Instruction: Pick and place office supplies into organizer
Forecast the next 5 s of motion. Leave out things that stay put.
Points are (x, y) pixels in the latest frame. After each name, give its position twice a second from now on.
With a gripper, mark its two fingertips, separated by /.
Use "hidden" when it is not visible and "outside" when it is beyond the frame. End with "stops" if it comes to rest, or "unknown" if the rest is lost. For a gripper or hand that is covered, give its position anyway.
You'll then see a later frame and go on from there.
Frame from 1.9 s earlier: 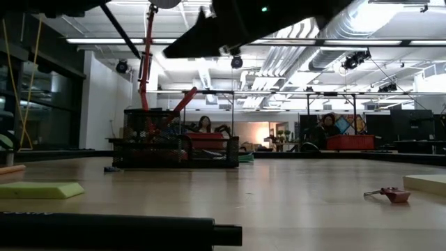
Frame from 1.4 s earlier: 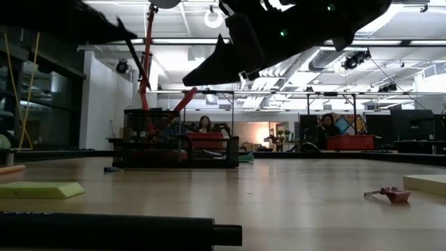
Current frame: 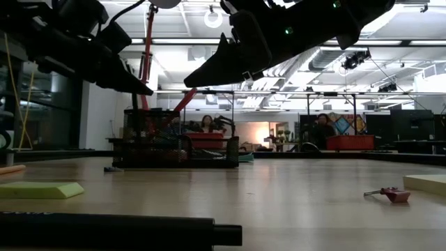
black pen: (135, 106) (134, 112) (134, 118) (133, 123) (133, 123) (133, 123) hidden hidden hidden hidden hidden
robot's left gripper: (152, 90)/(150, 89) (155, 53)/(152, 51) (124, 10)/(116, 5) (112, 5)/(102, 0) outside outside outside outside stops
robot's right gripper: (185, 82)/(187, 83) (185, 83)/(187, 84) (192, 98)/(193, 99) (201, 55)/(202, 64) (140, 79)/(158, 100) (71, 98)/(116, 127) (108, 157)/(146, 170) (106, 240)/(150, 231) outside outside outside

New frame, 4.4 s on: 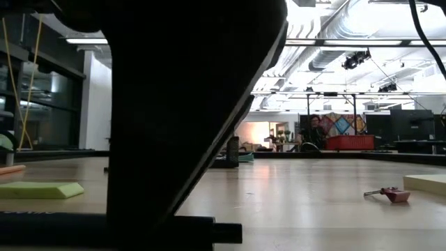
black pen with white logo: (29, 231) (7, 250) (104, 201) (165, 139) (194, 105) (199, 102) (192, 94) (185, 141) (185, 170) stops
yellow eraser: (38, 190) (38, 190) (71, 185) (86, 183) stops
robot's left gripper: outside outside outside (106, 6)/(98, 6) (119, 24)/(112, 24) (116, 54)/(106, 52) (121, 61)/(103, 52) (134, 73)/(110, 61) (132, 74)/(111, 65) (143, 68)/(124, 66) (152, 56)/(134, 56)
robot's right gripper: outside outside (179, 206)/(179, 206) (198, 131)/(198, 131) (245, 95)/(245, 95) (237, 97)/(237, 97) (226, 82)/(226, 82) (209, 68)/(209, 67) (231, 90)/(231, 90) (184, 87)/(188, 82) (227, 10)/(221, 35)

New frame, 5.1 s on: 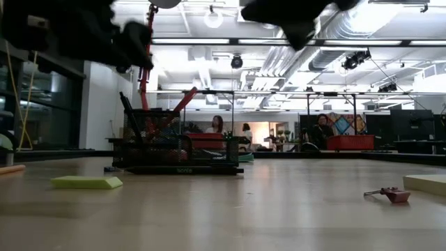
black pen with white logo: (185, 170) (183, 169) (183, 169) (183, 170) (187, 170) (195, 170) (169, 174) (143, 179) (130, 182) (126, 184) (126, 184)
black mesh organizer: (174, 142) (174, 142) (174, 142) (174, 142) (178, 142) (184, 142) stops
robot's left gripper: (153, 64)/(133, 63) (177, 109)/(160, 104) (189, 157)/(175, 157) (184, 174)/(170, 178) (183, 174)/(181, 174) (187, 169)/(187, 169) (189, 147)/(189, 147) (145, 141)/(145, 141) (122, 135)/(96, 140) (137, 112)/(93, 121) (139, 167)/(93, 181)
robot's right gripper: outside/(241, 14) outside/(283, 12) outside outside outside outside/(291, 3) outside/(289, 11) (301, 2)/(289, 19) (292, 38)/(283, 51) (291, 40)/(281, 53) (290, 42)/(280, 55)

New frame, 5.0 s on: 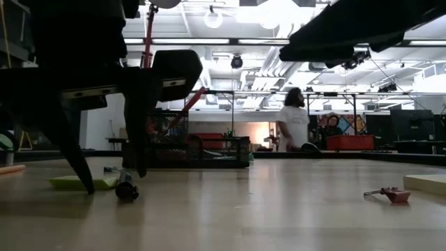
black pen with white logo: (126, 184) (126, 184) (153, 181) (179, 177) (200, 174) (200, 174) (200, 174) (200, 174) (200, 174) (203, 175) (206, 175)
yellow eraser: (85, 183) (85, 183) (79, 183) (73, 183) (68, 183) stops
robot's left gripper: (139, 167)/(93, 181) (146, 176)/(109, 187) (157, 175)/(156, 175) (190, 147)/(189, 147) (200, 79)/(200, 79) (158, 91)/(155, 92) (177, 133)/(150, 142) (196, 152)/(173, 161) (193, 160)/(173, 164) (188, 171)/(168, 175) (182, 184)/(179, 185)
robot's right gripper: (290, 42)/(280, 55) (283, 48)/(275, 59) (283, 48)/(275, 59) (278, 53)/(273, 61) (282, 81)/(281, 83) (272, 113)/(274, 112) (267, 126)/(270, 125) (266, 142)/(268, 140) (266, 150)/(268, 147) stops

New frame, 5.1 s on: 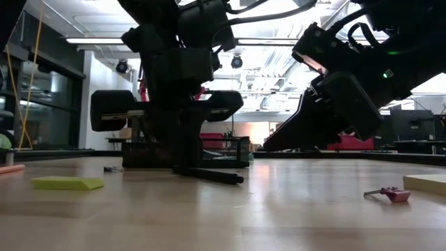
black pen with white logo: (206, 175) (207, 175) (198, 169) (197, 168) (164, 171) (128, 178) (128, 178) (128, 178) (130, 178) (138, 177) (145, 177)
robot's left gripper: (182, 184)/(181, 185) (183, 175)/(183, 175) (182, 161)/(182, 161) (183, 158)/(183, 158) (189, 150)/(188, 150) (137, 133)/(137, 133) (116, 145)/(114, 146) (131, 147)/(95, 157) (152, 144)/(109, 158) (147, 163)/(122, 170) (148, 184)/(132, 187)
robot's right gripper: (264, 147)/(267, 143) (265, 146)/(267, 142) (265, 145)/(268, 140) (273, 156)/(275, 148) (236, 133)/(238, 132) (262, 162)/(266, 151) (271, 172)/(276, 164) (267, 165)/(274, 160) (268, 166)/(274, 161) (265, 163)/(272, 159) (264, 162)/(272, 158)

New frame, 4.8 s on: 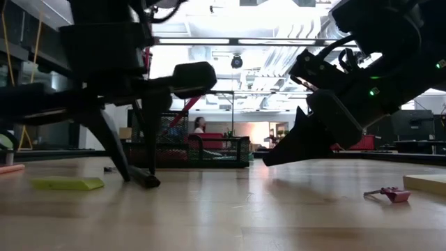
black pen with white logo: (142, 177) (148, 178) (162, 165) (179, 133) (183, 114) (182, 108) (183, 105) (184, 104) (188, 102) (192, 102) (190, 106)
robot's left gripper: (152, 172)/(133, 177) (145, 186)/(143, 187) (163, 166)/(163, 166) (179, 128)/(178, 128) (180, 105)/(180, 105) (176, 100)/(176, 100) (181, 97)/(181, 97) (181, 97)/(181, 97) (186, 95)/(186, 95) (189, 94)/(189, 94) (184, 92)/(184, 92)
robot's right gripper: (264, 162)/(272, 158) (264, 161)/(272, 156) (264, 159)/(272, 153) (266, 158)/(270, 149) (244, 135)/(242, 140) (231, 68)/(217, 113) (209, 71)/(206, 118) (195, 71)/(195, 115) (192, 80)/(195, 119) (169, 97)/(171, 127) (174, 116)/(175, 123)

